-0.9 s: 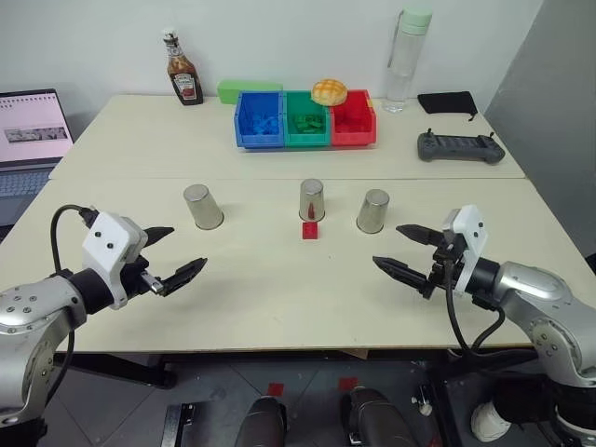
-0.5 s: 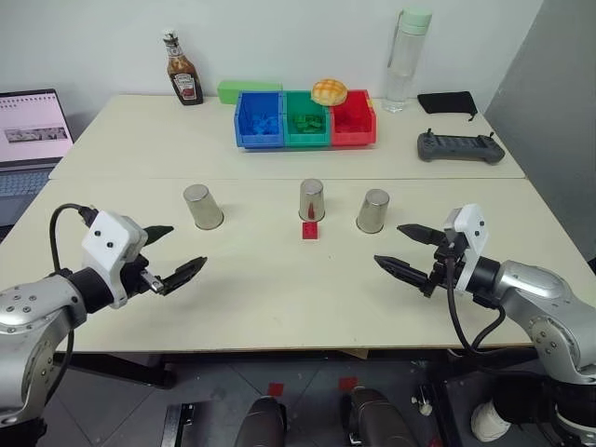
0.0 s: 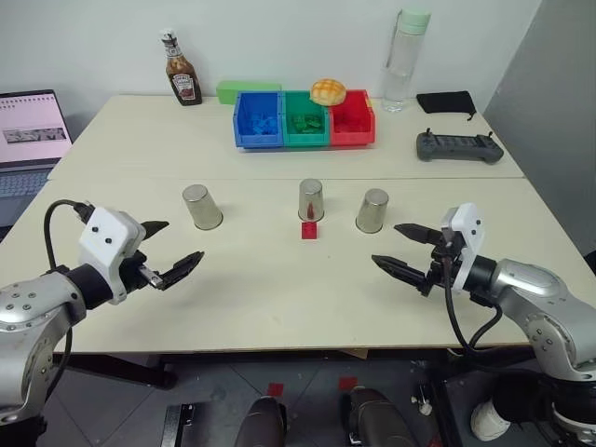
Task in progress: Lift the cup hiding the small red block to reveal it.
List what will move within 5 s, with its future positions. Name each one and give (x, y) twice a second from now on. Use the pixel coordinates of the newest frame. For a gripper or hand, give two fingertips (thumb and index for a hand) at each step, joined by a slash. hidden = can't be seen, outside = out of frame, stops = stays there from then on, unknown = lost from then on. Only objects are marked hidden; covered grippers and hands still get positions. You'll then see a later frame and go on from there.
steel cup: (312, 199) (312, 199) (312, 199) (308, 201) (319, 221) (365, 208) (386, 210) (388, 211) (388, 211) (388, 211) (392, 197)
steel cup: (372, 211) (372, 211) (372, 211) (372, 211) (361, 212) (305, 214) (294, 207) stops
small red block: (310, 230) (310, 230) (310, 230) (310, 230) hidden hidden hidden hidden hidden hidden (383, 219)
left gripper: (170, 223)/(205, 252) (176, 233)/(209, 262) (179, 222)/(212, 249) (183, 216)/(217, 243) (184, 218)/(217, 245) (187, 221)/(219, 248) (193, 222)/(224, 249) (221, 224)/(245, 259) (242, 224)/(261, 263) (247, 227)/(265, 267) (248, 230)/(264, 271)
right gripper: (393, 226)/(371, 256) (391, 231)/(369, 261) (393, 232)/(371, 262) (395, 233)/(372, 263) (395, 232)/(372, 262) (396, 231)/(372, 261) (397, 229)/(372, 257) (412, 211)/(381, 232) (410, 205)/(380, 217) (401, 201)/(373, 208) (405, 190)/(376, 192)
hand on the left: outside outside outside (319, 207)/(293, 202) (332, 225)/(303, 224) (380, 211)/(353, 205) (430, 183)/(393, 175) outside outside outside outside
hand on the right: outside outside outside outside (401, 165)/(394, 179) (309, 192)/(295, 201) (347, 110)/(322, 125) outside outside outside outside

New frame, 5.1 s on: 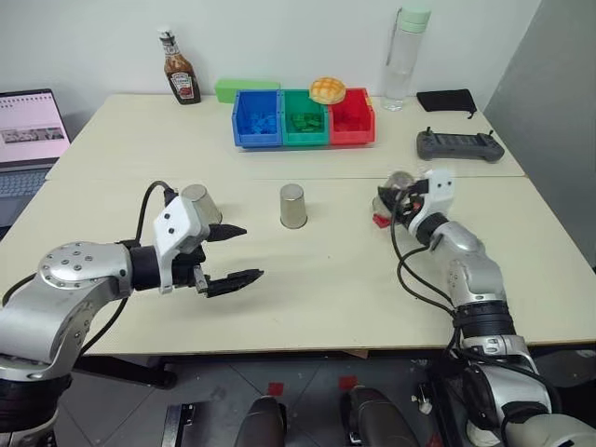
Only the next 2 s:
steel cup: (393, 194) (431, 206) (429, 208) stops
left gripper: (248, 231)/(264, 272) (253, 229)/(270, 269) (229, 229)/(249, 268) (200, 230)/(224, 266) (182, 230)/(209, 264)
right gripper: (406, 187)/(377, 188) (441, 194)/(414, 200) (439, 206)/(414, 219) (438, 220)/(412, 242) (437, 228)/(411, 256)

